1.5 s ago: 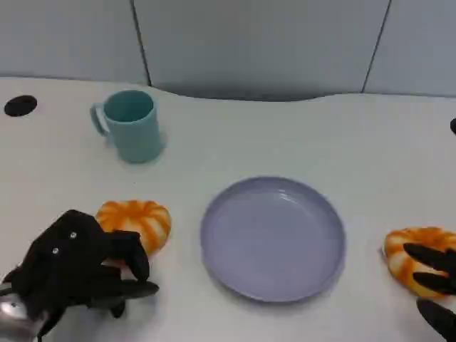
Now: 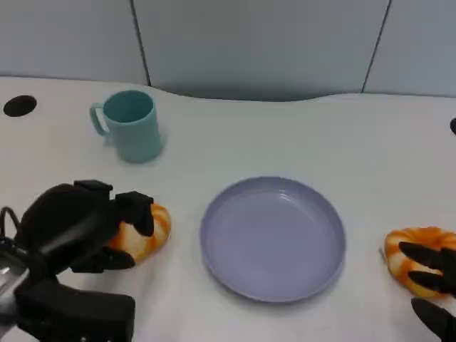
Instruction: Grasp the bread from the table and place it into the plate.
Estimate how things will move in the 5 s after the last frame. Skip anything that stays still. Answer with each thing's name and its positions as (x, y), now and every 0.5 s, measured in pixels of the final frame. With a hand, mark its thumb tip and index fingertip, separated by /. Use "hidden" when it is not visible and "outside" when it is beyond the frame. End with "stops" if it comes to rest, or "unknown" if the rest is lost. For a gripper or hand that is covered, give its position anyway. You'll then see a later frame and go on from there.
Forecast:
orange striped bread: (133, 231) (133, 231) (133, 231) (135, 230) (141, 221) (147, 213) (180, 202) (229, 190) (278, 199) (273, 206) (262, 212)
left robot hand: (134, 263)/(149, 235) (129, 269)/(168, 198) (123, 249)/(157, 192) (126, 246)/(157, 200) (132, 239)/(160, 196) (138, 231)/(163, 192) (170, 224)/(193, 182) (221, 216)/(241, 166) (264, 227)/(290, 178) (260, 229)/(293, 190) (245, 216)/(286, 170)

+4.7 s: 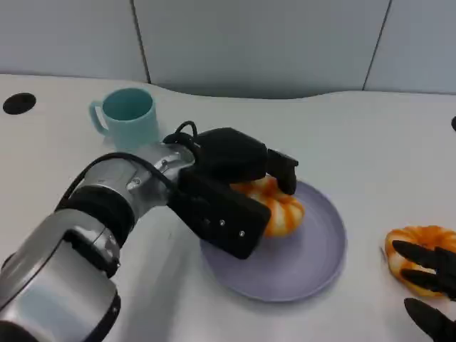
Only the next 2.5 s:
orange striped bread: (266, 207) (259, 216) (253, 224) stops
left robot hand: (254, 227)/(290, 193) (240, 208)/(283, 155) (226, 188)/(276, 117) (176, 190)/(206, 115) (156, 234)/(165, 185) (149, 269)/(145, 252)

